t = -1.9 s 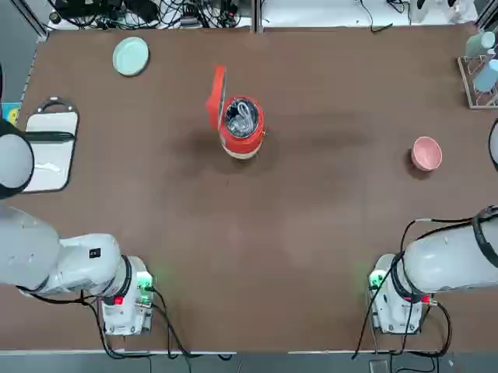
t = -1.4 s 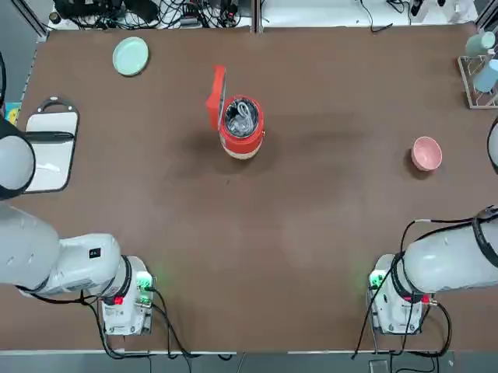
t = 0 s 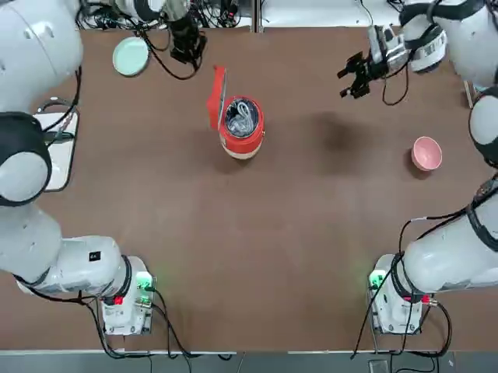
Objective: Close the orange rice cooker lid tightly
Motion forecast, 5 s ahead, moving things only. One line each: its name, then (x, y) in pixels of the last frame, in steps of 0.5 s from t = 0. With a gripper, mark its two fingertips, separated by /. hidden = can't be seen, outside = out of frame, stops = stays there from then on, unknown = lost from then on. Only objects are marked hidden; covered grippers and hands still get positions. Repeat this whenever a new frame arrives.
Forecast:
orange rice cooker lid: (217, 98) (221, 98) (234, 106) (240, 112) stops
left gripper: (194, 68)/(197, 66) (213, 79)/(216, 78) (233, 96)/(236, 94) (238, 108)/(241, 107) (235, 99)/(238, 97) (231, 85)/(234, 83) (226, 71)/(230, 69) (176, 43)/(179, 41) (128, 17)/(132, 16) outside outside
right gripper: (338, 75)/(341, 95) (314, 101)/(316, 119) (297, 113)/(299, 131) (285, 122)/(286, 139) (279, 125)/(279, 141) (275, 125)/(275, 142) (271, 126)/(270, 142) (270, 124)/(269, 140) stops

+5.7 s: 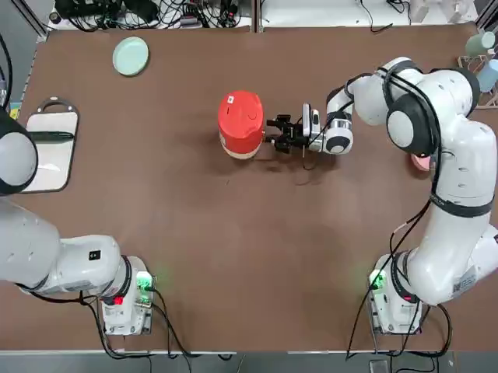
right gripper: (266, 123)/(265, 139) (266, 123)/(264, 138) (265, 124)/(264, 137) (264, 125)/(263, 135) (263, 125)/(263, 135) (264, 122)/(264, 137) (267, 117)/(265, 139) (270, 110)/(268, 132) (288, 89)/(288, 109) (308, 70)/(310, 86) (315, 59)/(319, 71)

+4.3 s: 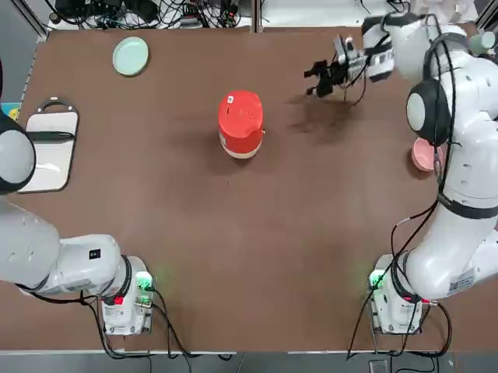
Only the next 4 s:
right gripper: (304, 75)/(307, 92) (313, 62)/(314, 77) (319, 54)/(327, 61) (330, 46)/(344, 46) (357, 37)/(378, 37) (383, 28)/(409, 29) (397, 21)/(426, 26) (398, 27)/(428, 29) (400, 30)/(430, 31)

